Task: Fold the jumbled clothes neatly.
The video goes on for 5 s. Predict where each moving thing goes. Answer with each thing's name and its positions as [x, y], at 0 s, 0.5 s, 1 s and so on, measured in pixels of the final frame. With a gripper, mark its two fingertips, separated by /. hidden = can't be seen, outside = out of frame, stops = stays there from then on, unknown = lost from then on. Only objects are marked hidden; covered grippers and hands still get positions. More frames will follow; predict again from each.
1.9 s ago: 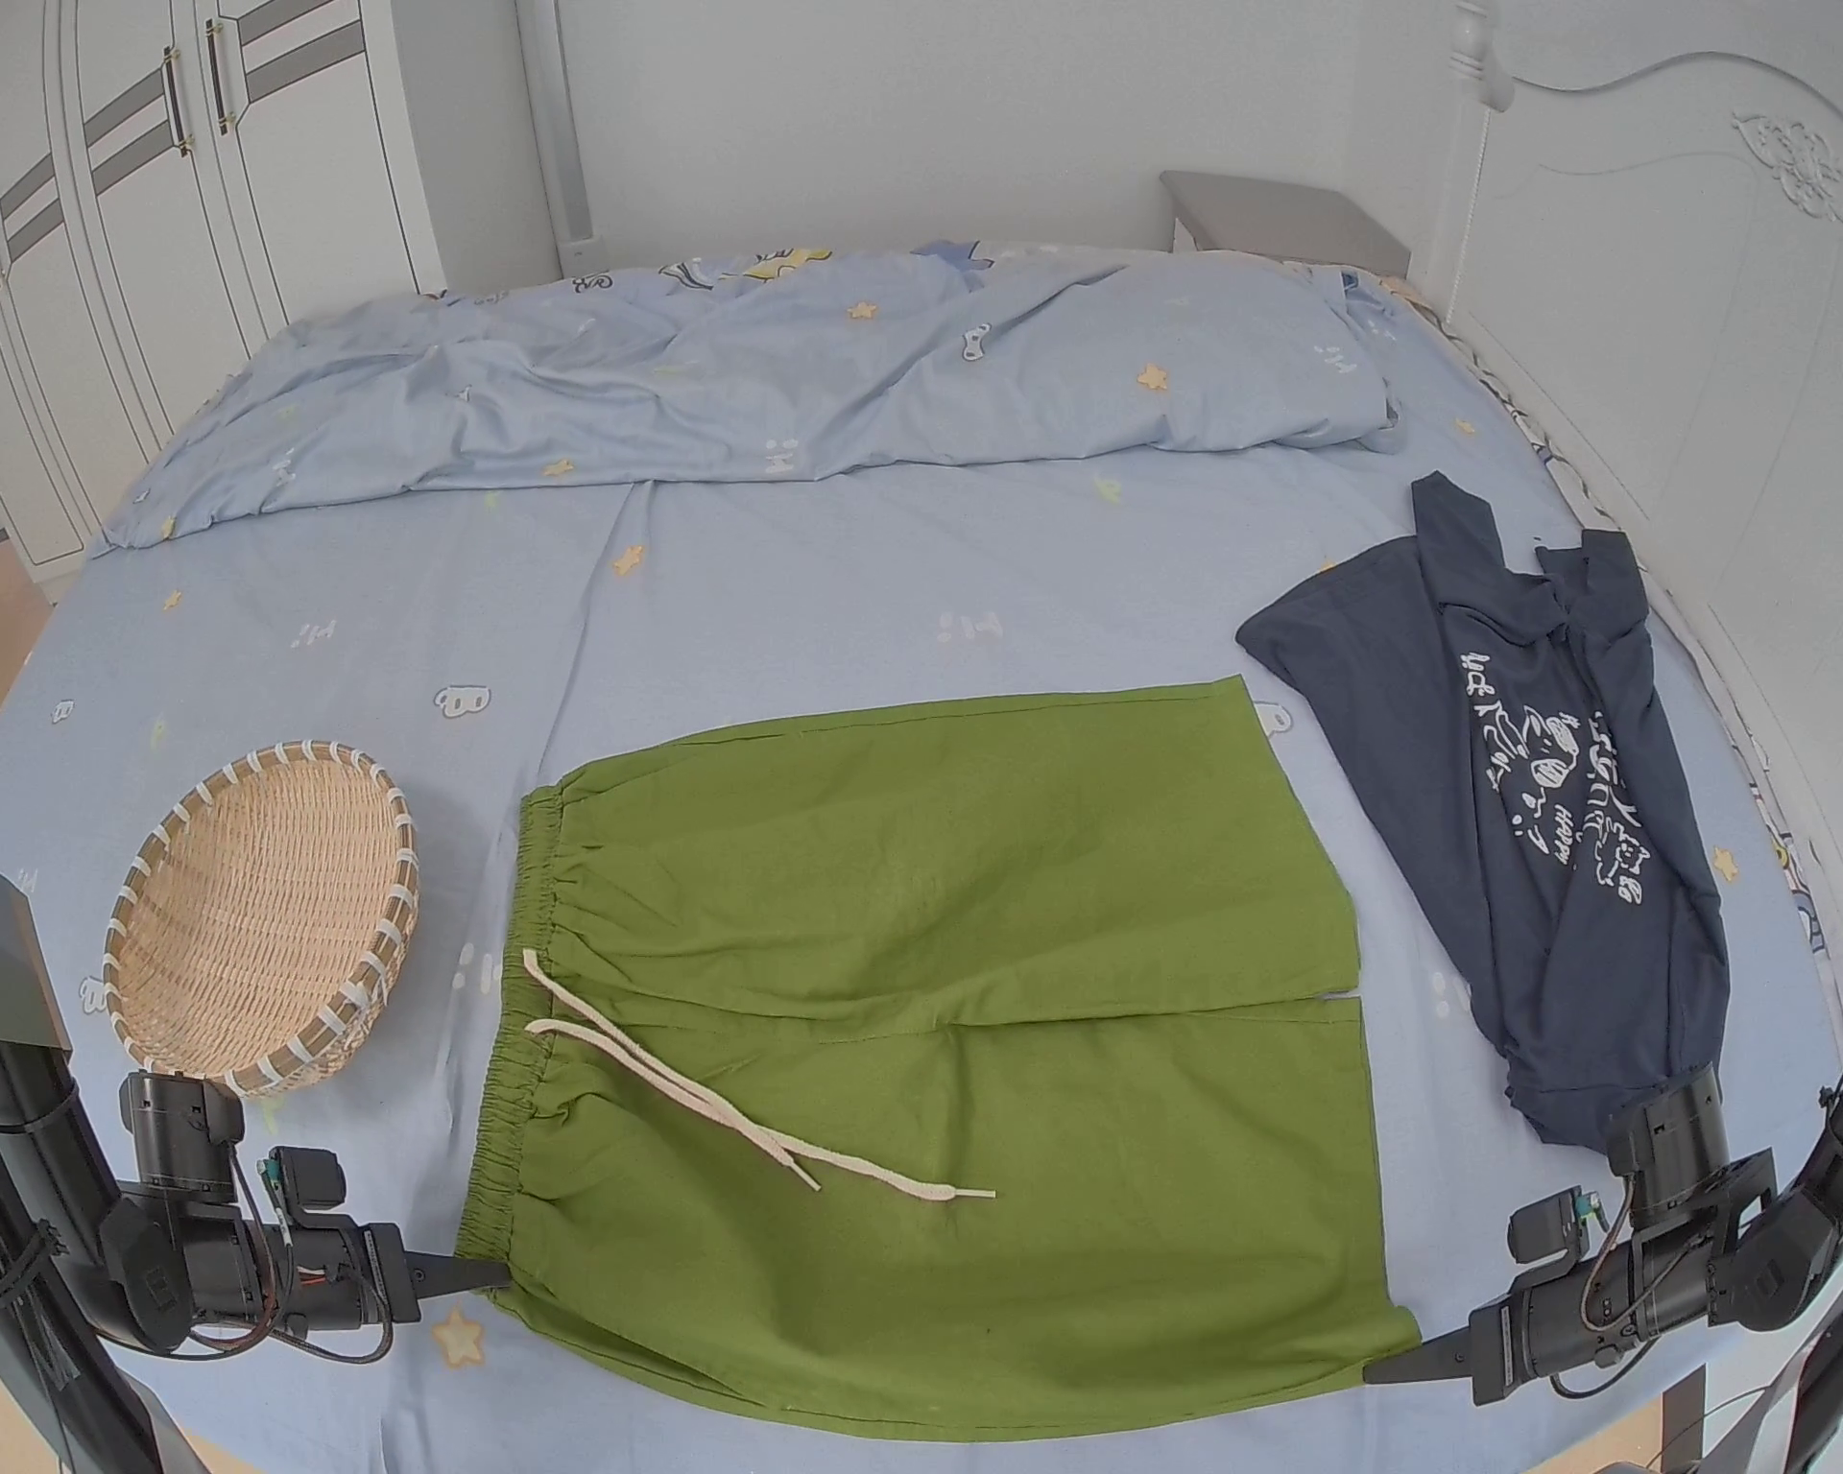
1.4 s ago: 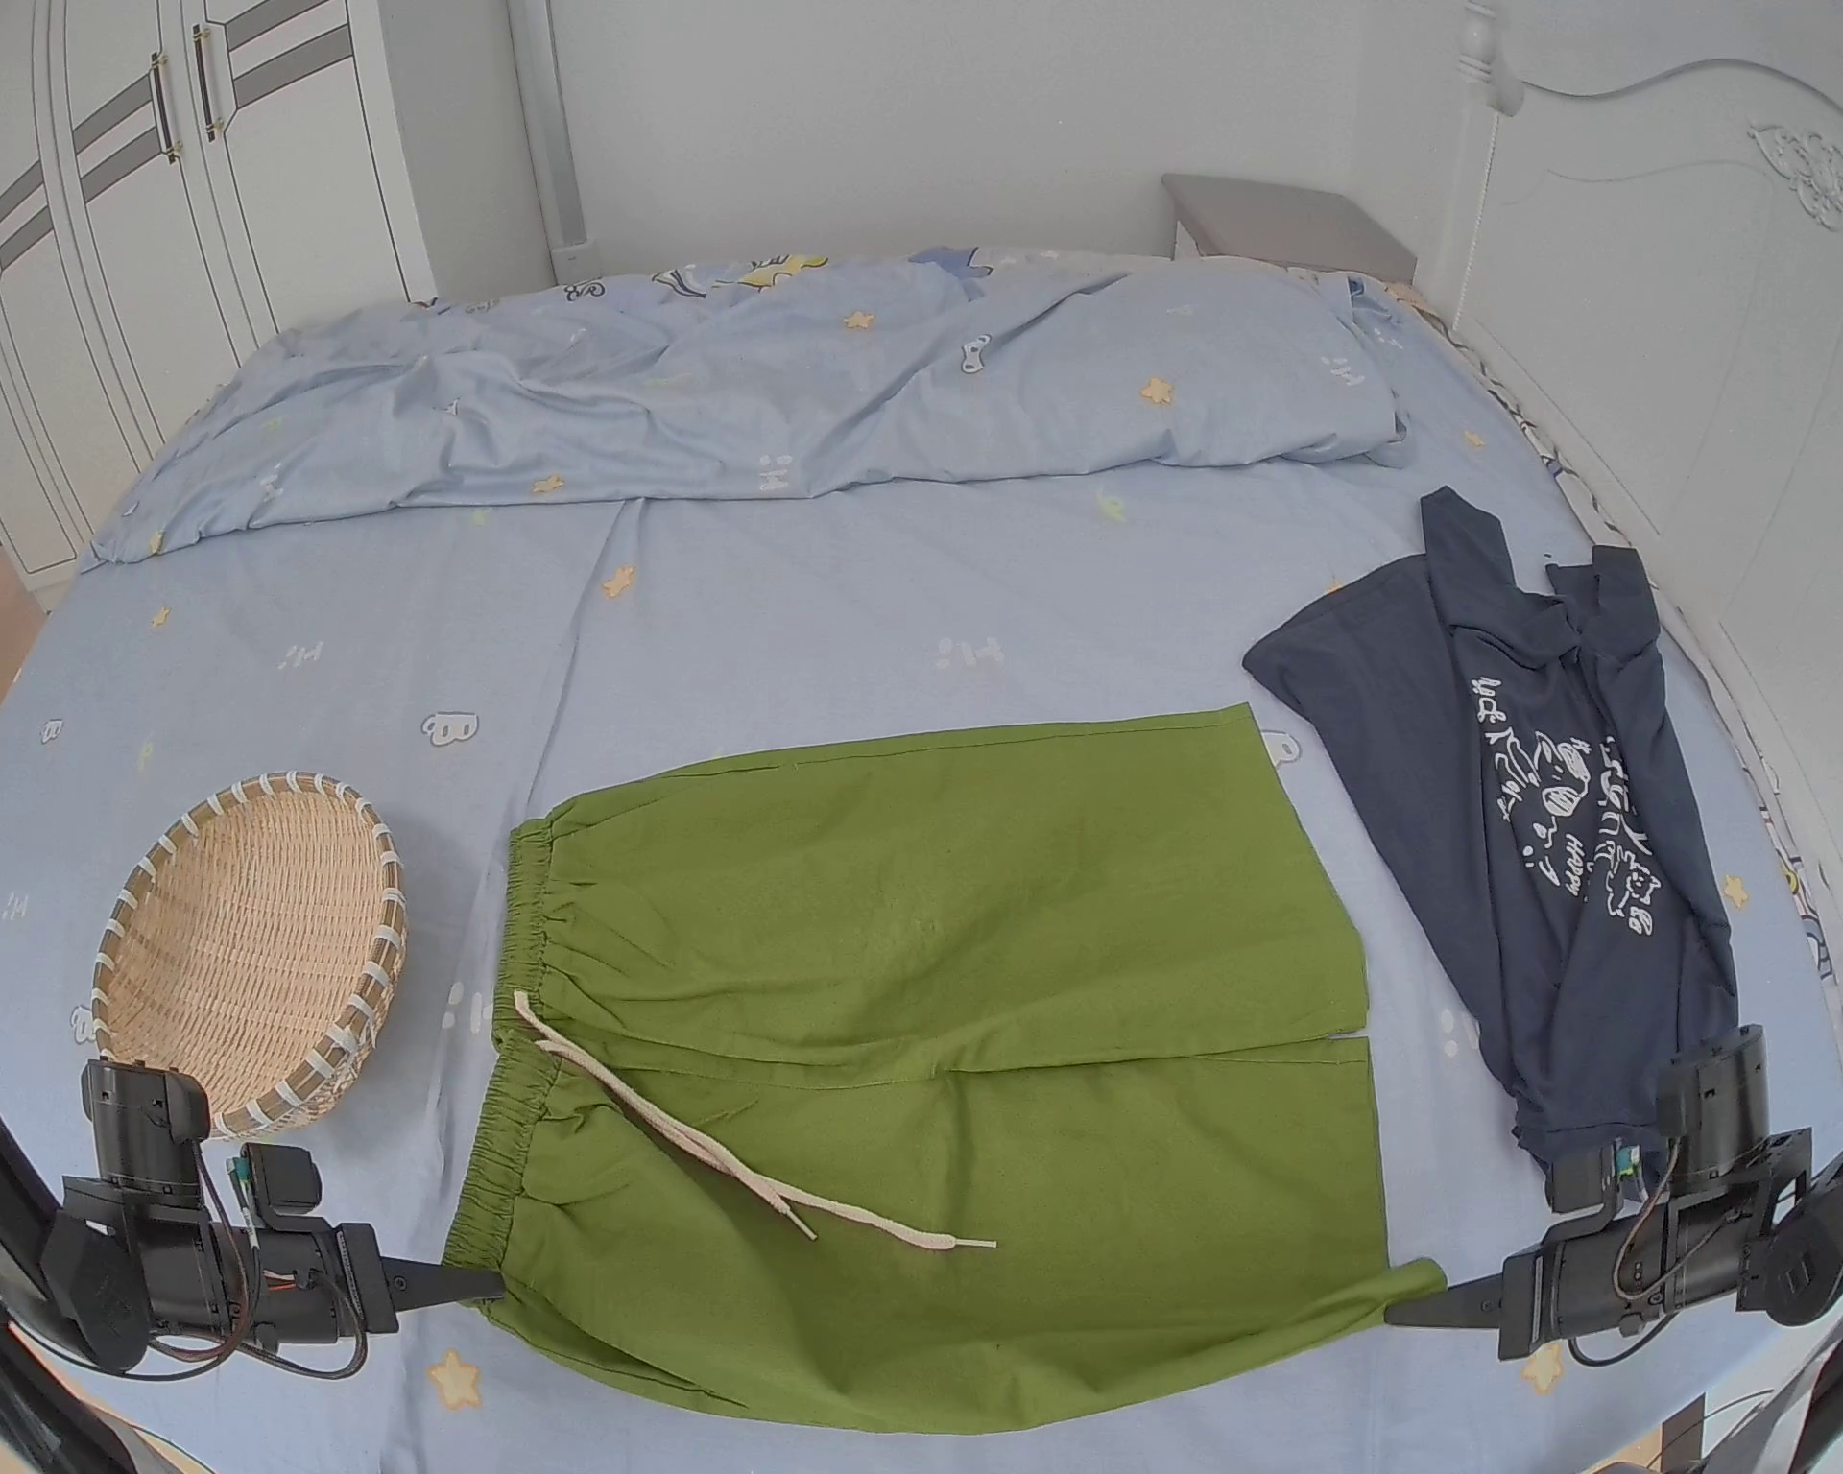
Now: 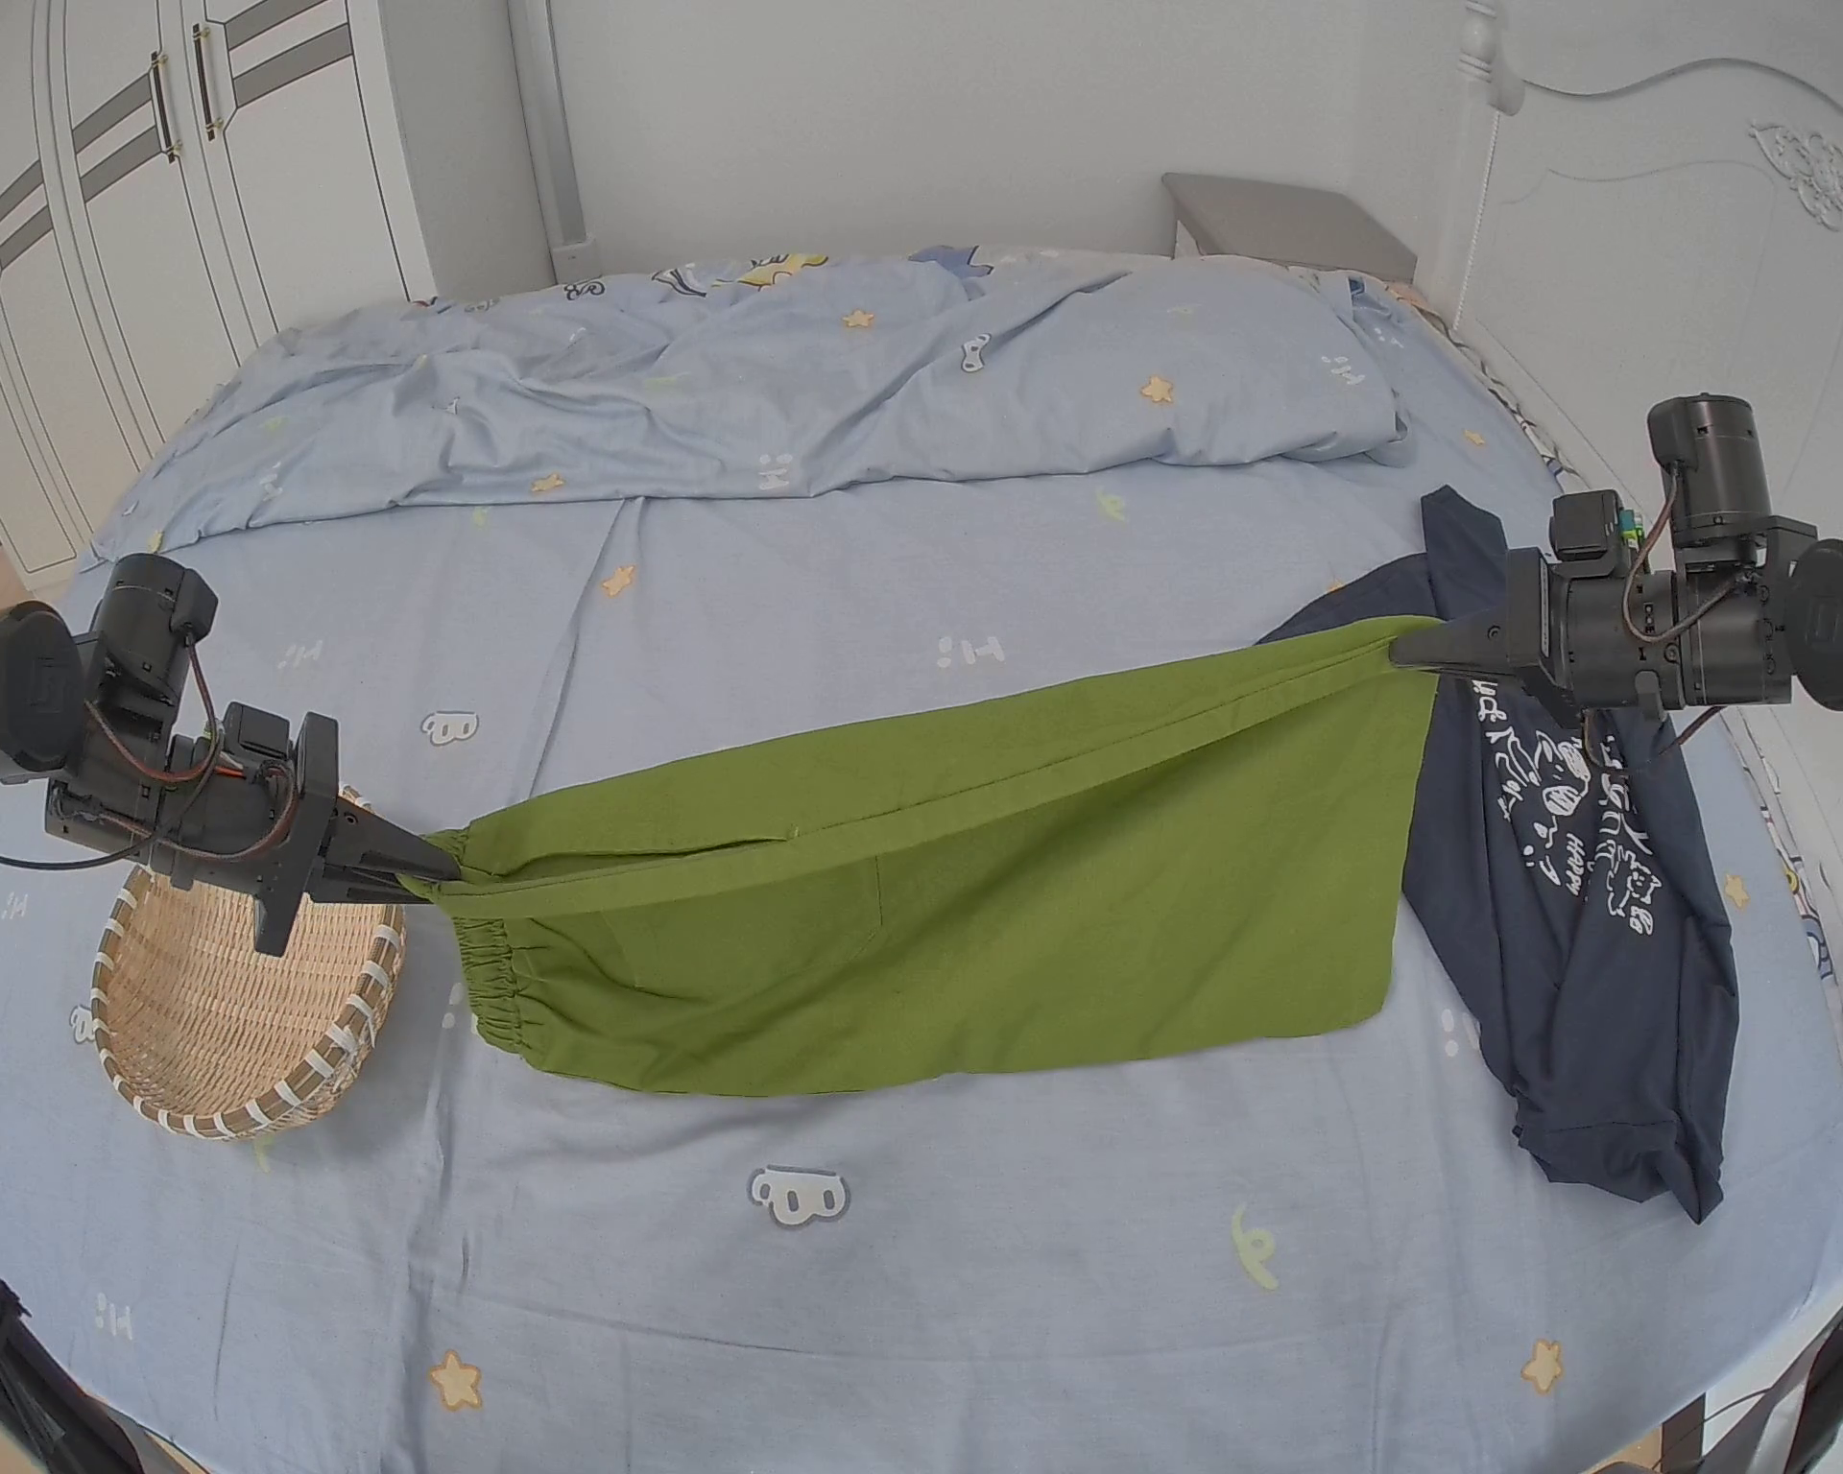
green shorts: [962, 887] [956, 881] [950, 881] [947, 881] [936, 898] [931, 894] stops
robot's left gripper: [438, 876]/[445, 862] [447, 869]/[455, 855] [452, 873]/[459, 859] [465, 864]/[472, 851] [477, 871]/[488, 851] [453, 904]/[517, 793] [473, 856]/[538, 753] [561, 805]/[612, 694] [553, 818]/[610, 711] [513, 877]/[559, 795] [476, 913]/[515, 844]
robot's right gripper: [1390, 656]/[1397, 661] [1348, 639]/[1355, 644] [1312, 646]/[1319, 650] [1295, 647]/[1302, 651] [1266, 659]/[1302, 676] [1237, 665]/[1317, 702] [1276, 748]/[1355, 786] [1329, 752]/[1402, 783] [1333, 740]/[1406, 768] [1324, 751]/[1397, 776] [1311, 763]/[1385, 786]

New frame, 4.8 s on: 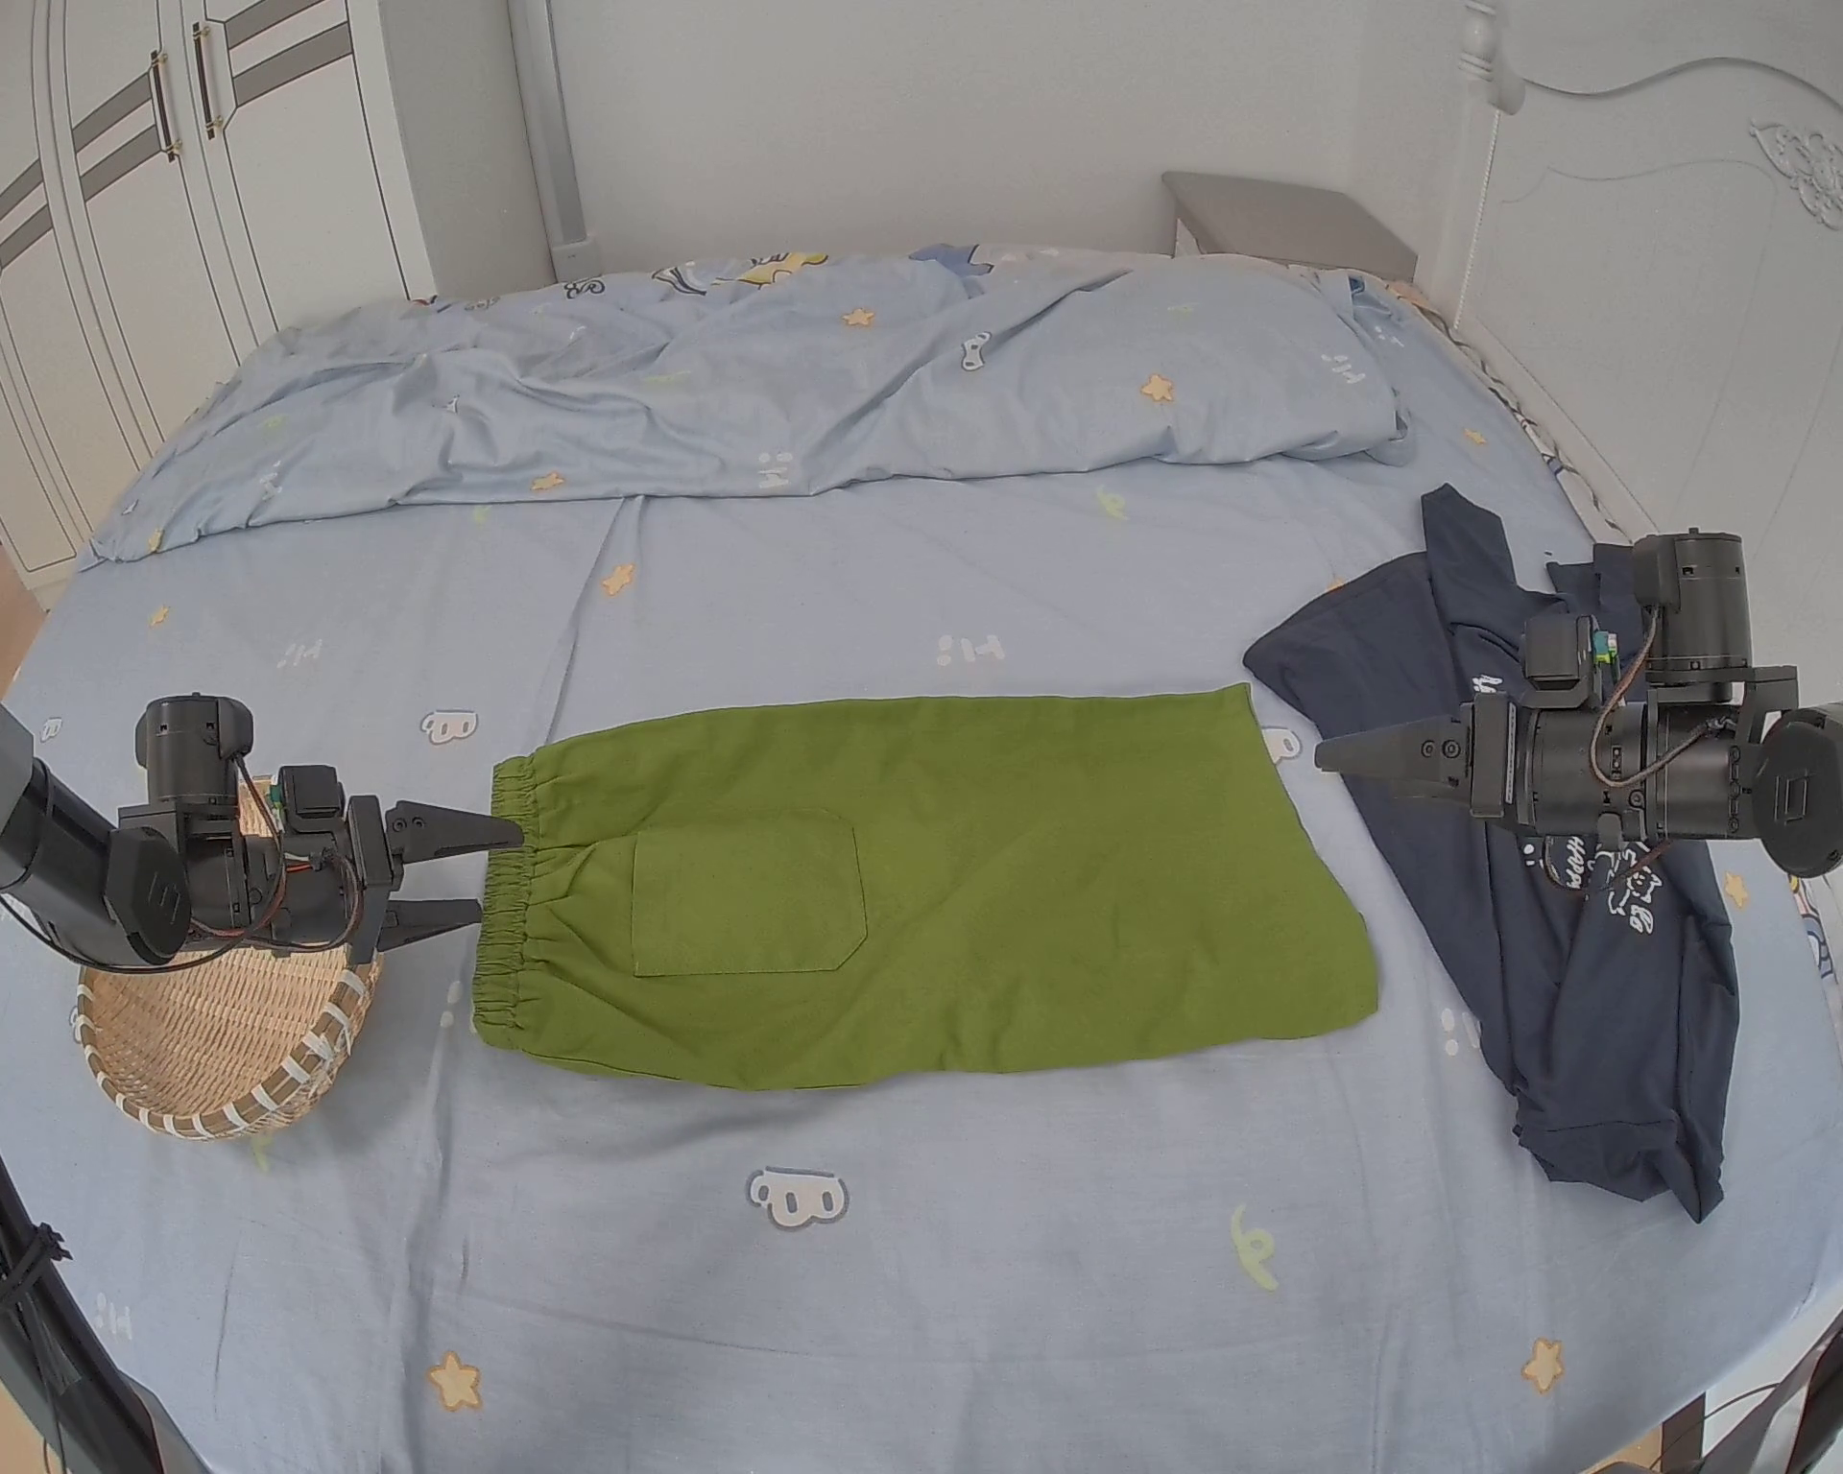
robot's left gripper: [470, 902]/[508, 830] [480, 928]/[540, 871] [506, 943]/[575, 895] [497, 942]/[571, 899] [521, 958]/[601, 920] [555, 941]/[564, 936] [535, 898]/[546, 892] stops
robot's right gripper: [1312, 762]/[1385, 785] [1311, 764]/[1385, 787] [1303, 773]/[1378, 794] [1298, 781]/[1373, 800] [1294, 785]/[1369, 803] [1298, 781]/[1372, 799] [1304, 768]/[1378, 789] [1272, 840]/[1349, 859] [1257, 894]/[1337, 908] [1220, 927]/[1301, 937] [1264, 922]/[1277, 925]

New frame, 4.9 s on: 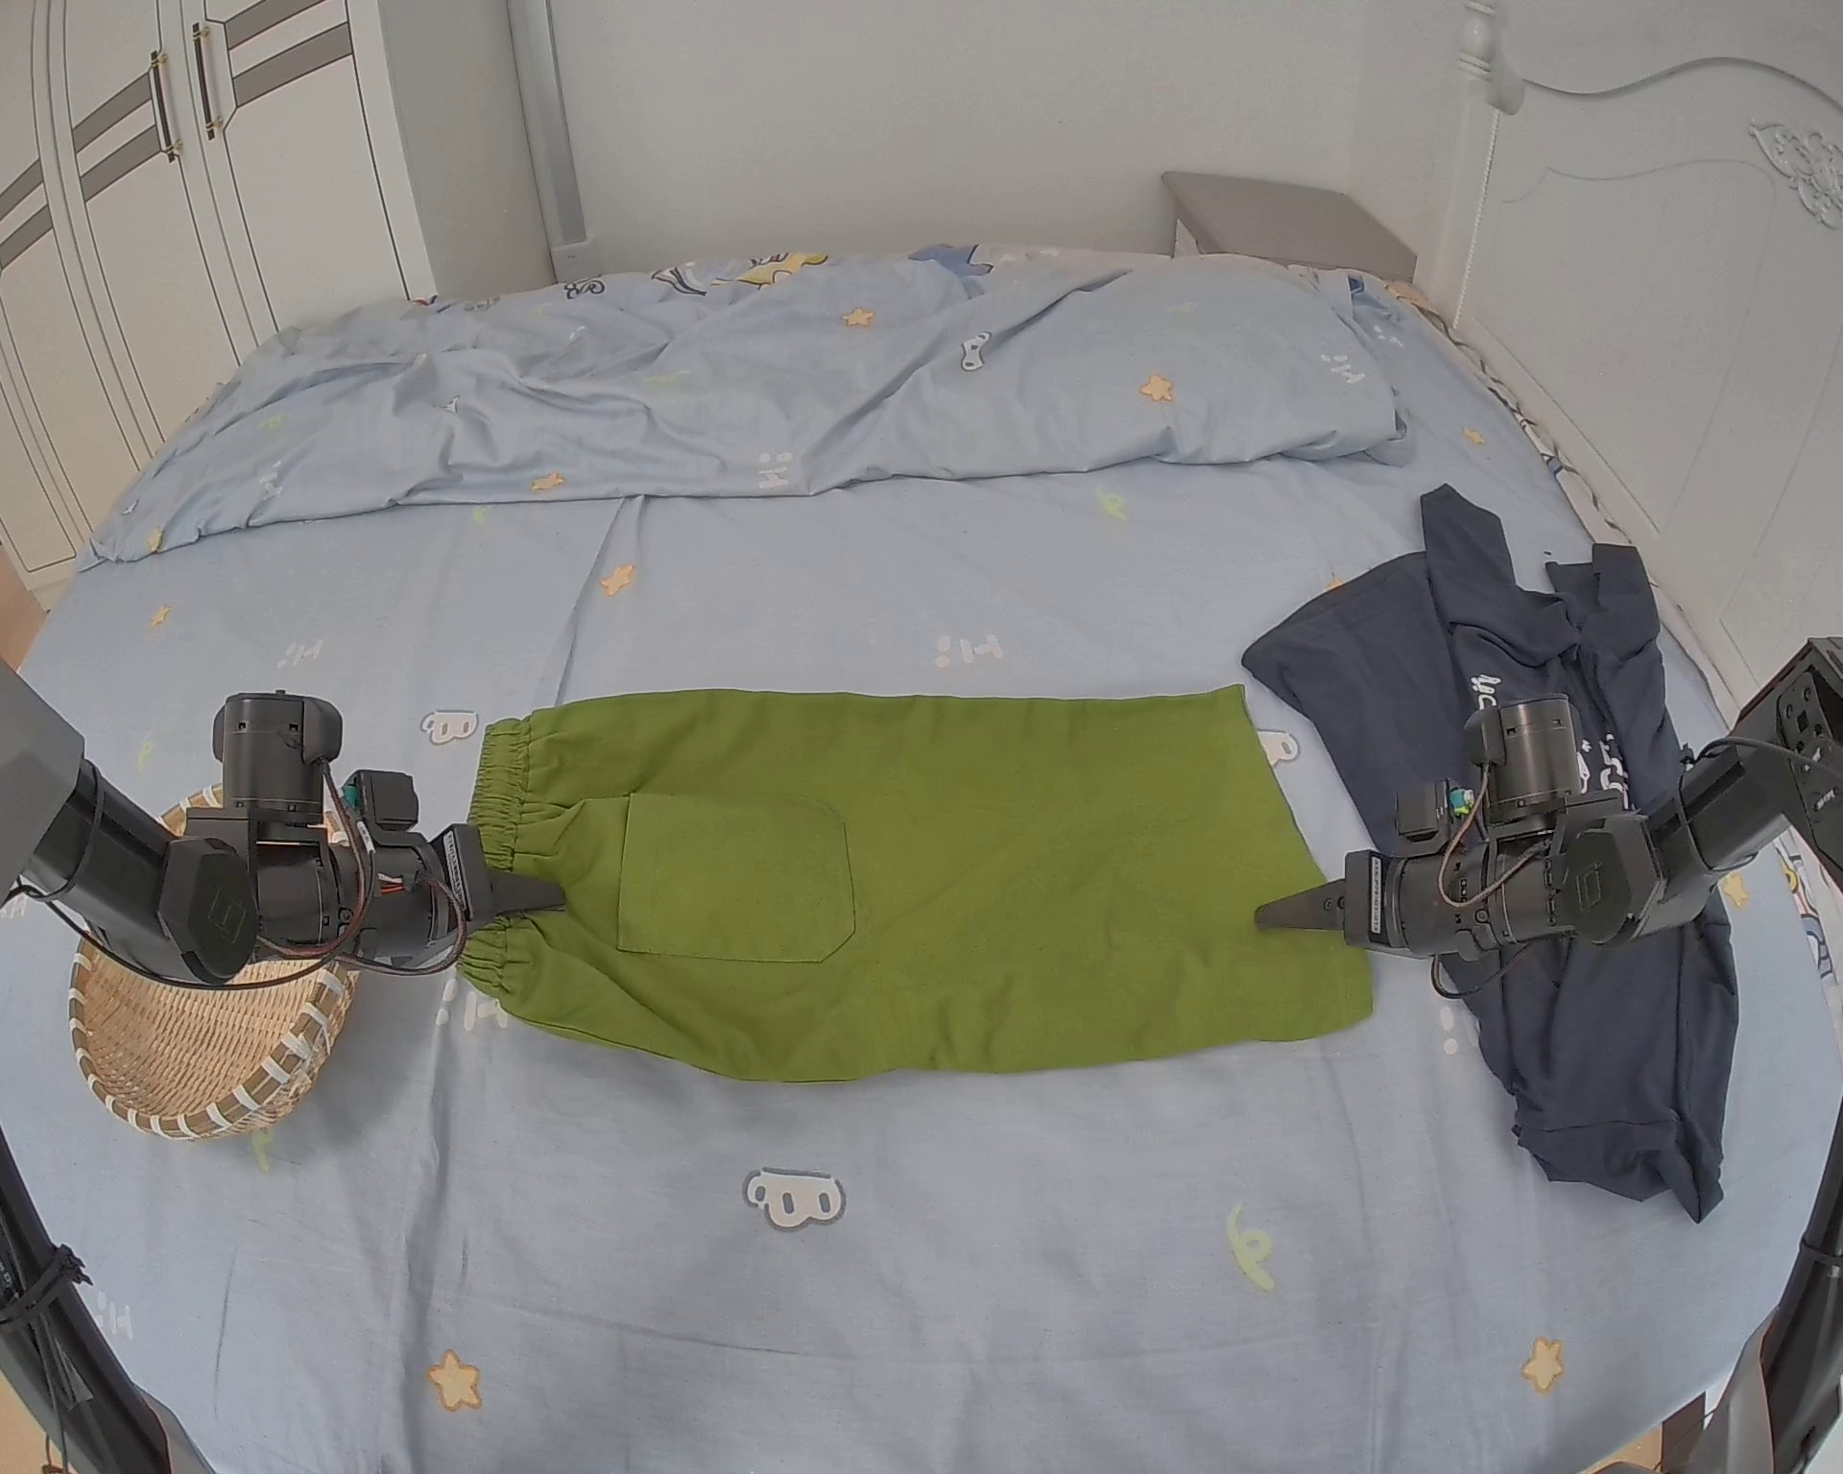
green shorts: [913, 878] [919, 886] [924, 982] [929, 1135] [926, 1265] [892, 1281] [816, 1279] [731, 1241] [710, 1216] [783, 1226] [877, 1243]
robot's left gripper: [538, 893]/[550, 886] [534, 895]/[546, 889] [513, 962]/[525, 955] [468, 1124]/[481, 1119] [456, 1282]/[469, 1281] [455, 1312]/[468, 1311] [358, 1261]/[372, 1261] [288, 1178]/[303, 1179] [317, 1117]/[332, 1125] [499, 1204]/[516, 1222] [776, 1207]/[803, 1220]
robot's right gripper: [1249, 921]/[1290, 929] [1284, 898]/[1291, 900] [1338, 910]/[1345, 913] [1378, 1146]/[1385, 1146] [1385, 1290]/[1391, 1288] [1334, 1311]/[1396, 1289] [1338, 1245]/[1412, 1219] [1365, 1149]/[1438, 1129] [1376, 986]/[1446, 982] [1384, 970]/[1454, 970] [1388, 964]/[1457, 964]

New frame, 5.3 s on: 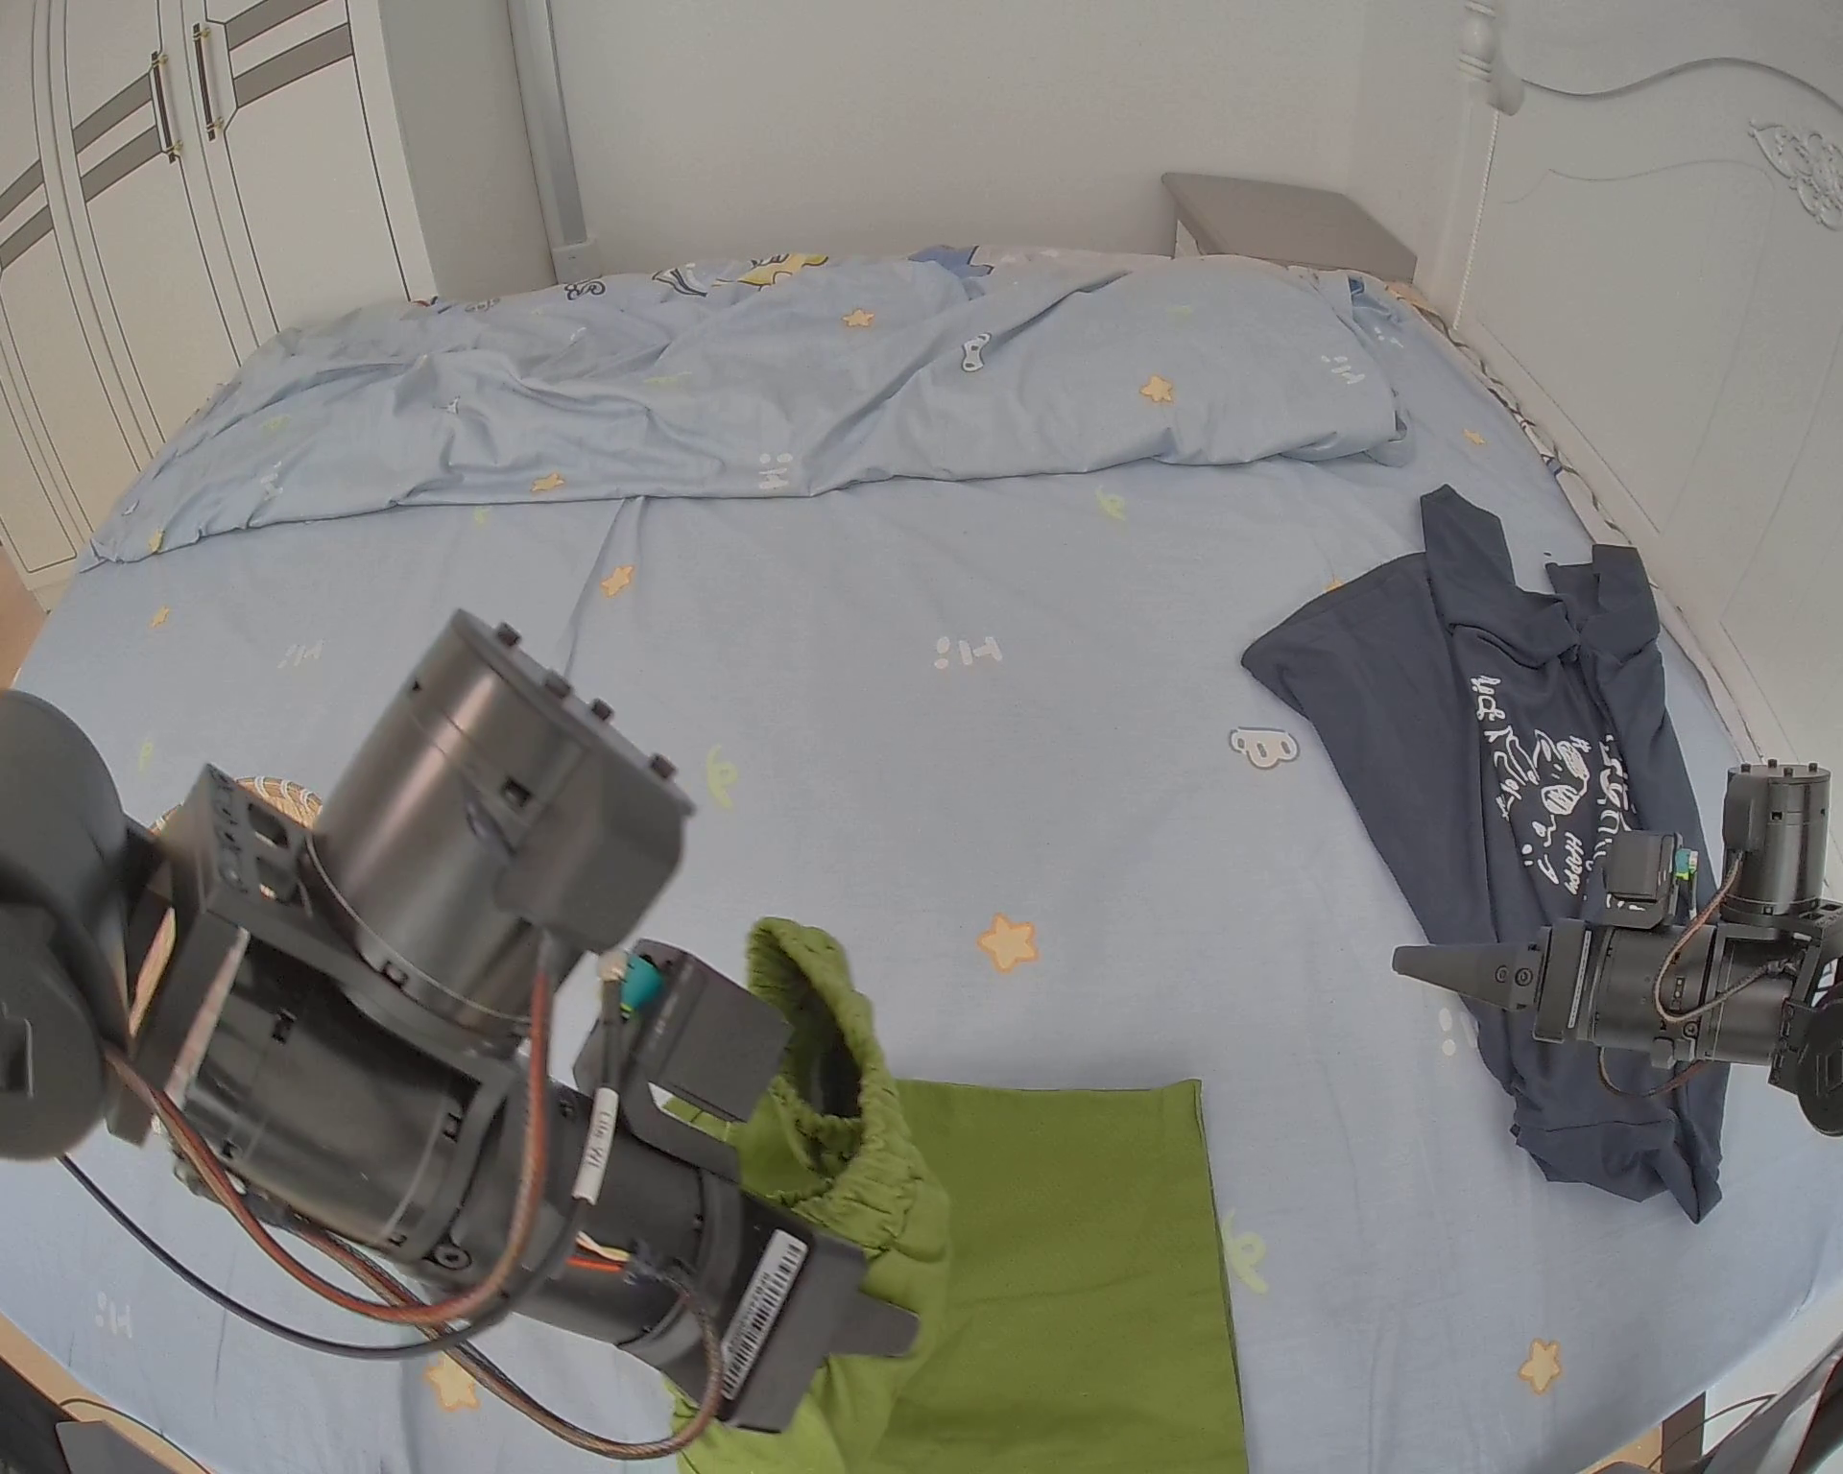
green shorts: [927, 1252] [973, 1264] [979, 1272] [979, 1275] [979, 1275] [979, 1275] [981, 1274] [987, 1274] [986, 1275] [967, 1257] [939, 1221]
round wicker basket: [219, 956] [219, 956] [219, 956] [219, 956] [219, 956] [219, 956] [219, 956] [219, 956] [219, 956] [223, 946] [234, 919]
robot's left gripper: [878, 1301]/[907, 1317] [980, 1325]/[1009, 1341] [1059, 1224]/[1266, 1301] [956, 1132]/[1138, 1152] [724, 1205]/[838, 1206] [705, 1246]/[810, 1250] [729, 1295]/[838, 1301] [828, 1274]/[937, 1279] [863, 1317]/[873, 1317] [833, 1303]/[844, 1302] [830, 1214]/[840, 1212]

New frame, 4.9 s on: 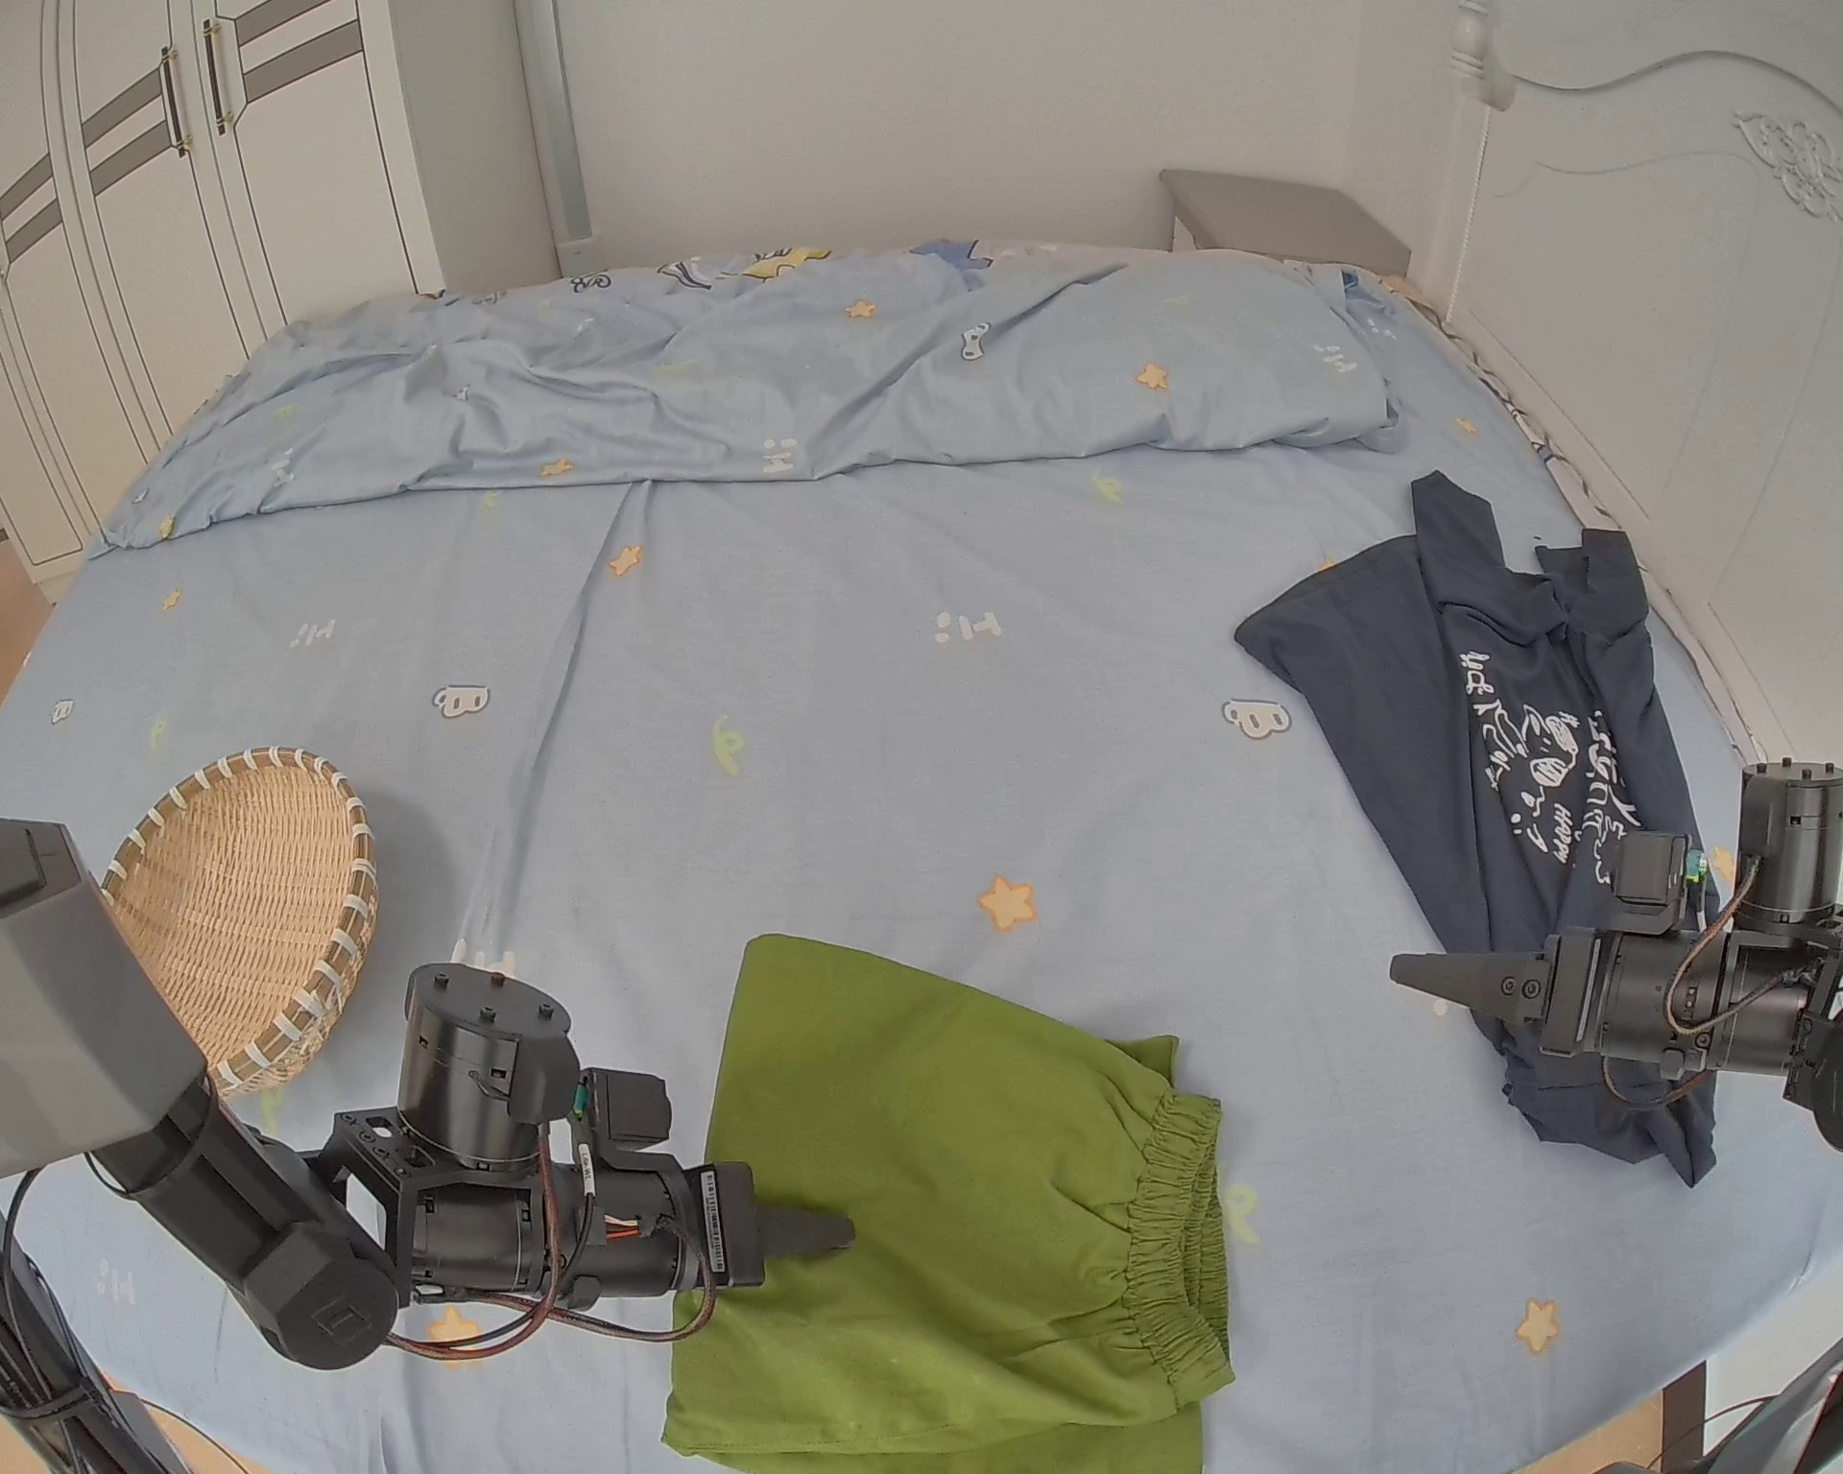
green shorts: [945, 1224] [906, 1207] [881, 1192] [867, 1182] [877, 1184] [843, 1130] [709, 963] [594, 845] [543, 822] [517, 898] [492, 978]
round wicker basket: [233, 921] [236, 904] [271, 907] [327, 915] [431, 932] [498, 953] [498, 955] [498, 956] [498, 956] [498, 954] [505, 937]
robot's left gripper: [829, 1219]/[839, 1217] [801, 1215]/[813, 1213] [766, 1133]/[776, 1130] [785, 1159]/[796, 1158] [796, 1174]/[807, 1173] [810, 1147]/[822, 1149] [682, 962]/[694, 969] [548, 708]/[559, 711] [477, 652]/[487, 653] [424, 722]/[433, 722] [349, 900]/[358, 898]

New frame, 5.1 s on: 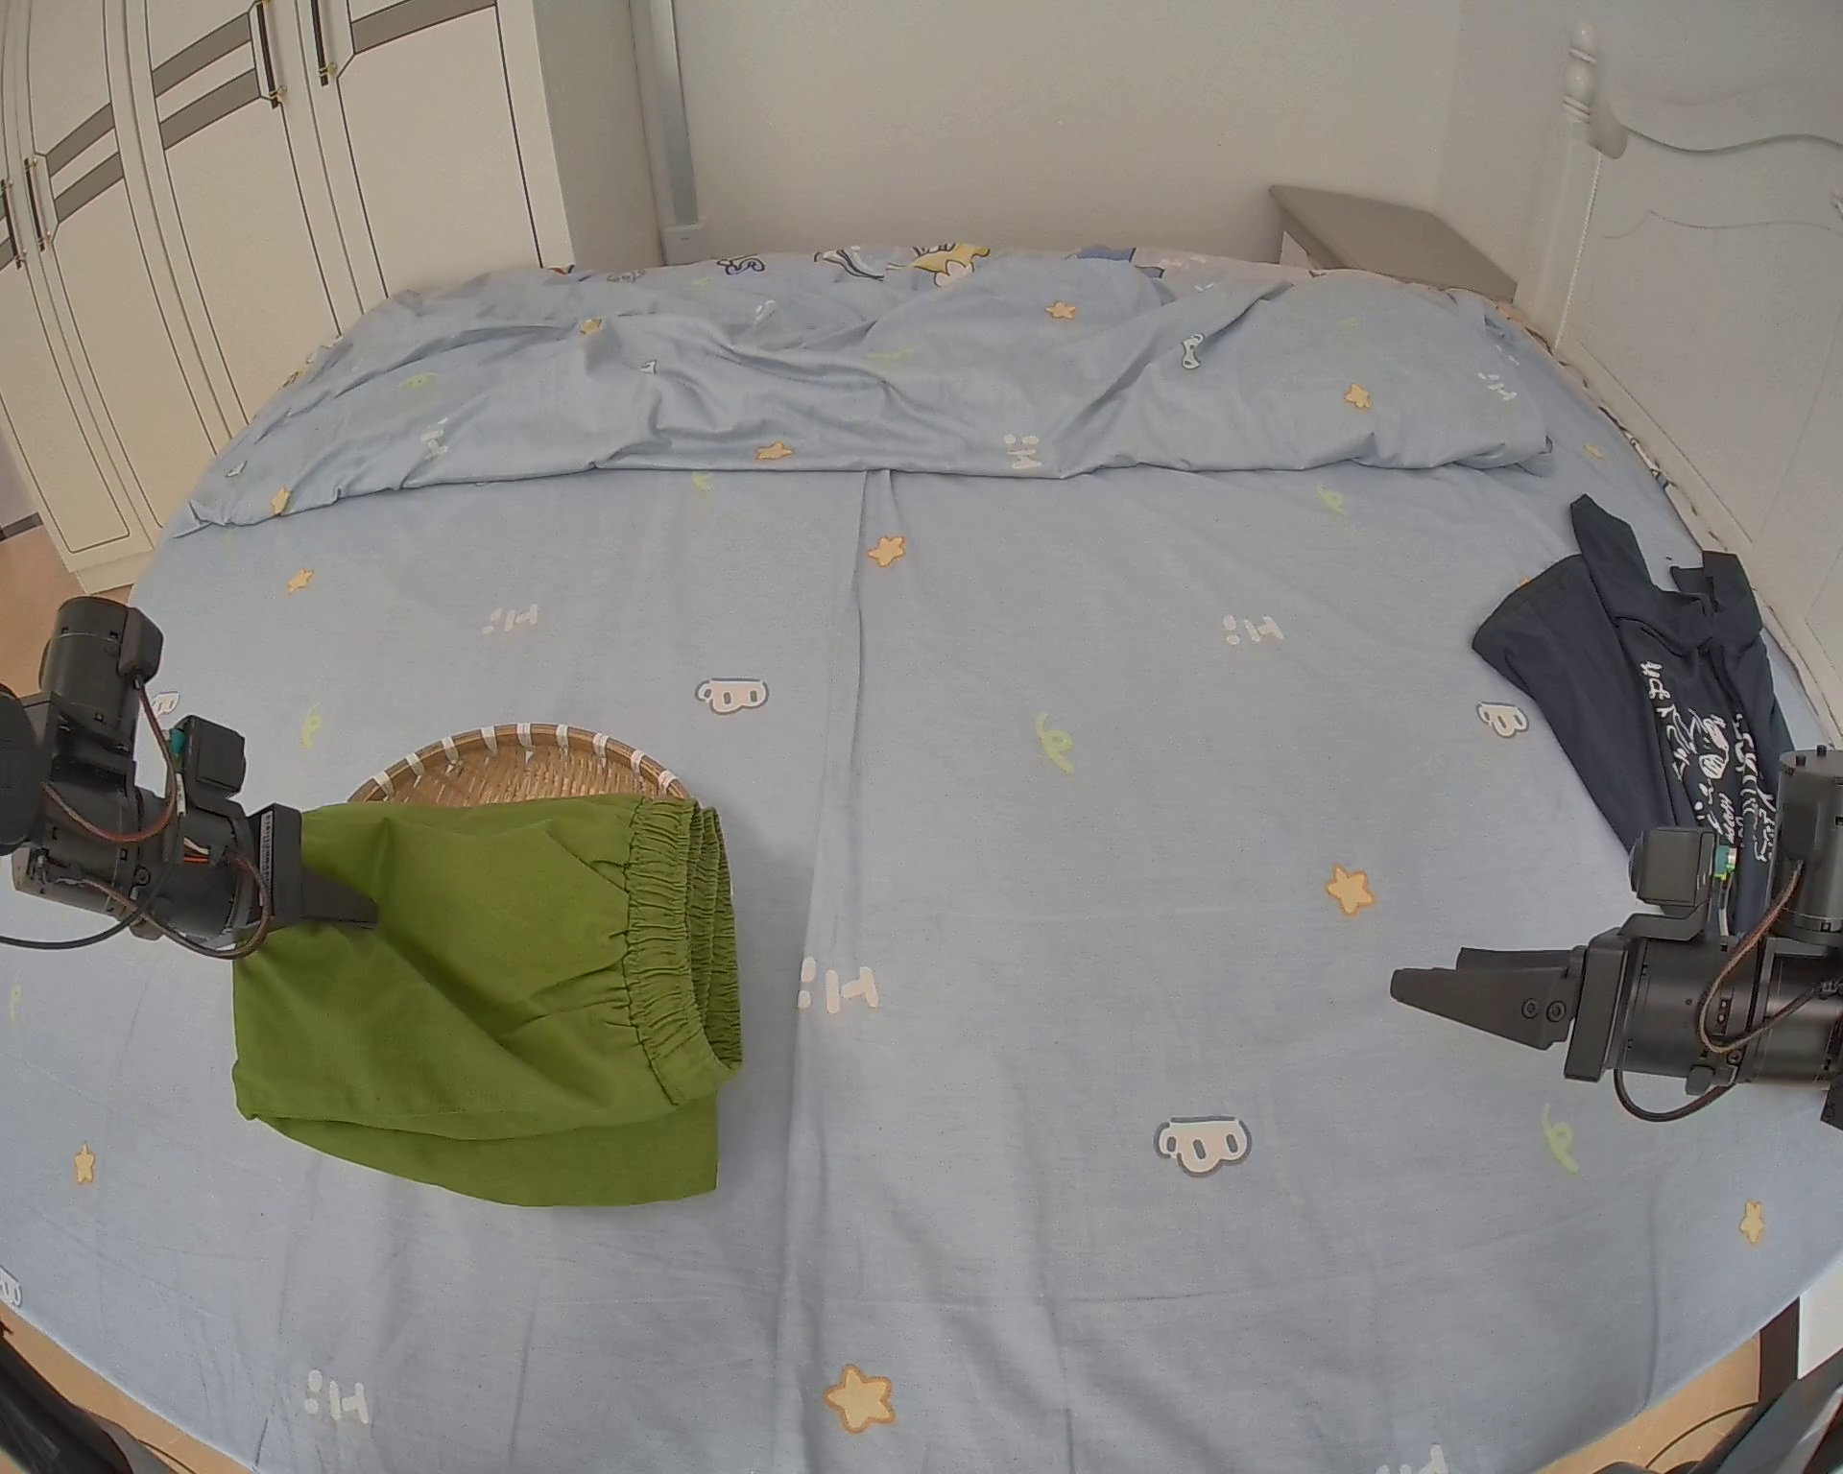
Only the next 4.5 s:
green shorts: [487, 993] [508, 964] [528, 959] stops
round wicker basket: [507, 933] [529, 888] [543, 861] stops
robot's left gripper: [357, 901]/[366, 899] [429, 860]/[437, 857] [473, 897]/[490, 891] [414, 864]/[512, 821] [316, 792]/[427, 748] [214, 836]/[327, 793] [98, 1100]/[191, 1121] [158, 1305]/[266, 1378] [32, 1205]/[162, 1268] [75, 1234]/[199, 1296]
robot's right gripper: [1387, 988]/[1450, 966] [1382, 1000]/[1444, 973] [1382, 1002]/[1445, 974] [1382, 1002]/[1445, 973] [1387, 997]/[1449, 967] [1480, 1071]/[1527, 1004] [1598, 1364]/[1636, 1236] [1661, 1354]/[1726, 1249] [1739, 1237]/[1837, 1182] [1758, 1214]/outside

